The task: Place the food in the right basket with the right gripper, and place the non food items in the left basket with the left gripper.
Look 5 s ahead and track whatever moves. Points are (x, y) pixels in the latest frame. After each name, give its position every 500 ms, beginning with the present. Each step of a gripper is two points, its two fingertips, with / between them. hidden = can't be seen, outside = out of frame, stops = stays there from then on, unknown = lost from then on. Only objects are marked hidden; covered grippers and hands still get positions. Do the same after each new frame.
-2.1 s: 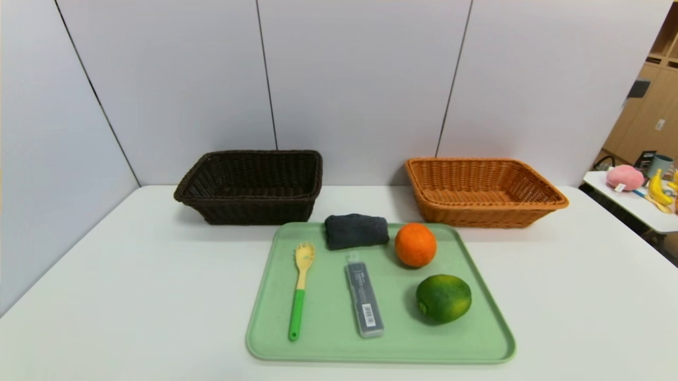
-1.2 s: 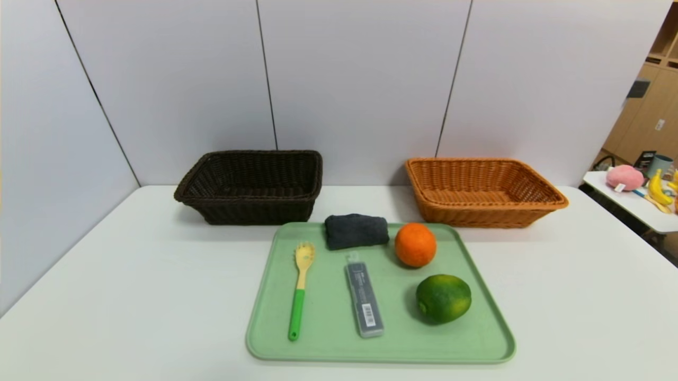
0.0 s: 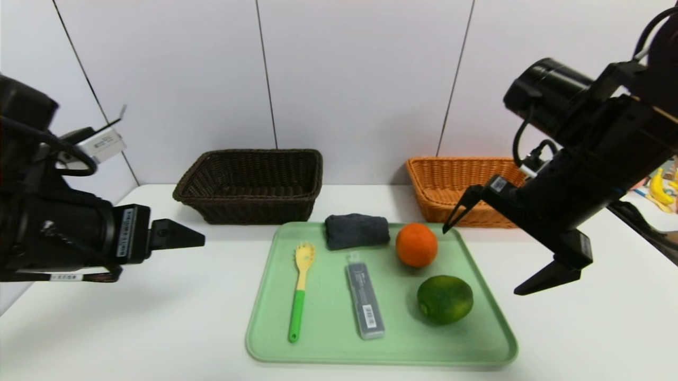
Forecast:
green lime: (444, 298) (444, 298) (444, 298) (444, 298) (452, 286) (461, 271) (486, 190) (489, 153) (462, 185) (467, 184) (468, 184)
robot's left gripper: (142, 246)/(204, 239) (183, 245)/(242, 243) (187, 248)/(245, 246) (186, 249)/(244, 247) (185, 249)/(243, 247) (182, 246)/(241, 244) (183, 243)/(242, 242) (186, 244)/(245, 244) (189, 245)/(247, 244) (194, 231)/(252, 229) (224, 235)/(285, 240)
robot's right gripper: (448, 228)/(512, 279) (426, 266)/(487, 308) (420, 279)/(480, 317) (416, 282)/(475, 320) (428, 290)/(462, 312) (436, 267)/(472, 293) (476, 150)/(505, 175) (483, 131)/(504, 149) (467, 159)/(492, 178) (467, 149)/(498, 172) (482, 146)/(532, 169)

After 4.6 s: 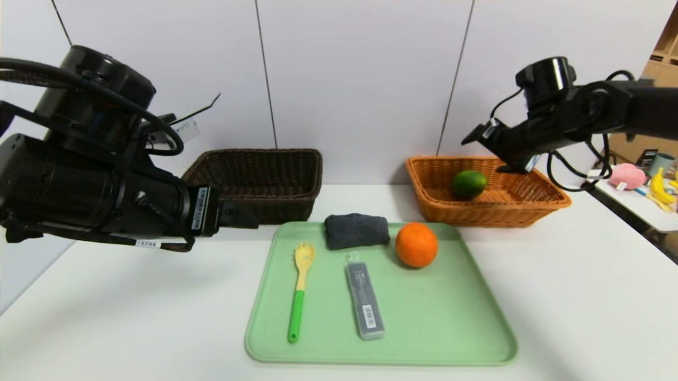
wooden pasta spoon with green handle: (301, 289) (301, 289) (301, 289) (301, 289) (301, 289) (301, 289) (302, 290) (303, 280) (323, 204) (279, 152) (228, 151)
robot's left gripper: (199, 225)/(257, 222) (231, 239)/(293, 244) (266, 266)/(328, 269) (274, 281)/(332, 286) (276, 289)/(333, 294) (284, 296)/(328, 297) (302, 297)/(306, 298) (302, 289)/(305, 289) (325, 234)/(329, 233) (270, 115)/(273, 113) (228, 147)/(231, 146)
robot's right gripper: (470, 137)/(502, 162) (487, 163)/(544, 186) (492, 206)/(558, 231) (491, 222)/(558, 245) (491, 224)/(559, 247) (496, 229)/(566, 252) (495, 230)/(565, 253) (498, 233)/(569, 256) (497, 240)/(570, 263) (483, 214)/(548, 238) (479, 204)/(542, 228)

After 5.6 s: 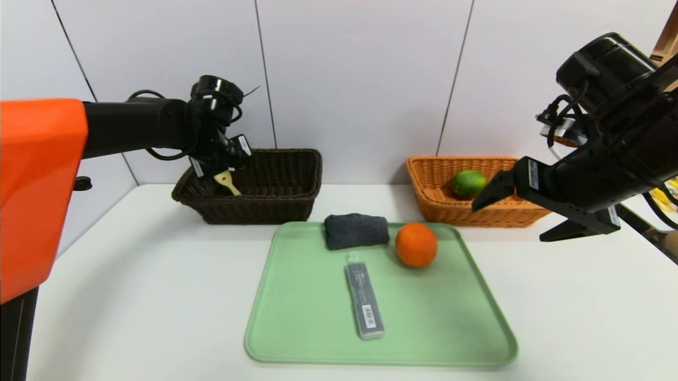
flat grey plastic case: (363, 296) (363, 296) (363, 296) (363, 296) (363, 296) (363, 296) (363, 296) (363, 296) (363, 296) (348, 251) (323, 175)
robot's left gripper: (223, 168)/(240, 161) (223, 153)/(257, 139) (276, 200)/(332, 190) (341, 243)/(405, 246) (346, 263)/(407, 273) (338, 271)/(395, 278) (332, 279)/(386, 283) (334, 284)/(389, 288) (354, 289)/(379, 290) (361, 282)/(378, 283) (340, 178)/(356, 173)
robot's right gripper: (480, 204)/(543, 228) (479, 207)/(542, 230) (479, 221)/(543, 244) (491, 235)/(557, 258) (499, 256)/(565, 281) (501, 260)/(567, 286) (499, 263)/(564, 288) (497, 263)/(561, 288) (494, 262)/(558, 286) (496, 261)/(560, 285) (490, 245)/(550, 271)

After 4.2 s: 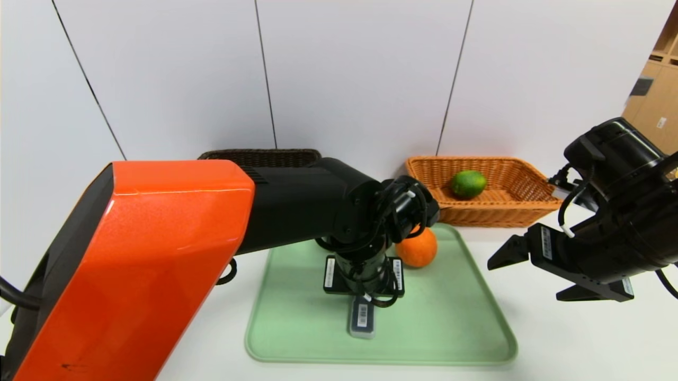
flat grey plastic case: (362, 296) (338, 220) (306, 153) (255, 156) (251, 174) (257, 194) (257, 196) hidden (257, 196) stops
robot's left gripper: (358, 289)/(375, 290) (370, 255)/(387, 254) (298, 144)/(313, 137) (239, 157)/(252, 152) (239, 162)/(251, 158) (231, 167)/(257, 158) (228, 159)/(267, 147) (220, 189)/(271, 182) (198, 205)/(255, 199) (199, 210)/(258, 204) (206, 216)/(265, 211)
robot's right gripper: (494, 261)/(558, 286) (497, 258)/(560, 284) (490, 246)/(550, 271) (490, 244)/(550, 270) (492, 247)/(551, 273) (491, 245)/(551, 271) (477, 205)/(532, 236) (434, 200)/(491, 220) (416, 227)/(474, 222) (399, 239)/(453, 231) (393, 241)/(443, 234)

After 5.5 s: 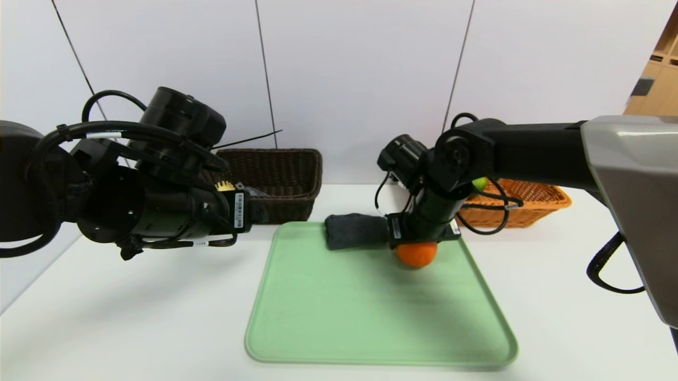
orange: (416, 244) (415, 240) (399, 177) (437, 148) (448, 158) (448, 178) (442, 184) stops
robot's left gripper: (204, 219)/(264, 215) (203, 220)/(263, 216) (202, 226)/(262, 222) (205, 222)/(264, 218) (203, 222)/(262, 218) (201, 222)/(261, 218) (204, 214)/(265, 209) (292, 129)/(348, 130) (336, 90)/(396, 84) (329, 112)/(387, 109) (338, 135)/(386, 161)
robot's right gripper: (397, 240)/(431, 236) (398, 238)/(430, 235) (382, 164)/(415, 167) (430, 115)/(461, 118) (437, 147)/(466, 150) (436, 159)/(469, 162) (437, 146)/(476, 152) (456, 139)/(503, 153) (469, 142)/(519, 158) stops

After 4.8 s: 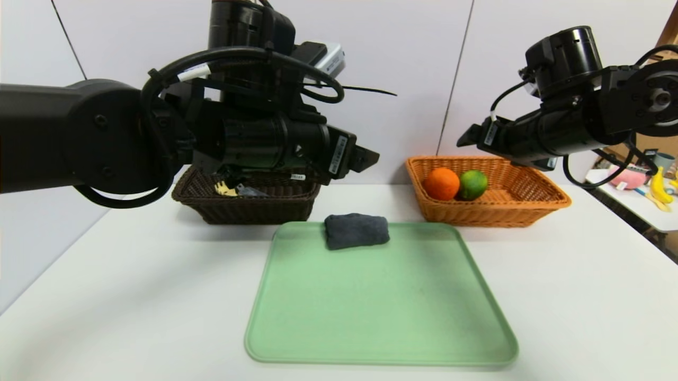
rolled dark grey cloth: (356, 231) (356, 231) (356, 231) (356, 231) (356, 231) (356, 231) (358, 230) (360, 229) (364, 224) (356, 138) (264, 138)
robot's left gripper: (323, 133)/(376, 153) (360, 156)/(400, 186) (368, 179)/(400, 209) (352, 202)/(374, 239) (353, 199)/(373, 237) (357, 207)/(377, 245) (364, 213)/(382, 251) (370, 227)/(375, 237) (377, 219)/(378, 220) (383, 125)/(384, 126) (275, 120)/(276, 120)
robot's right gripper: (468, 139)/(518, 156) (466, 141)/(515, 158) (462, 148)/(510, 165) (458, 155)/(506, 173) (457, 160)/(505, 179) stops

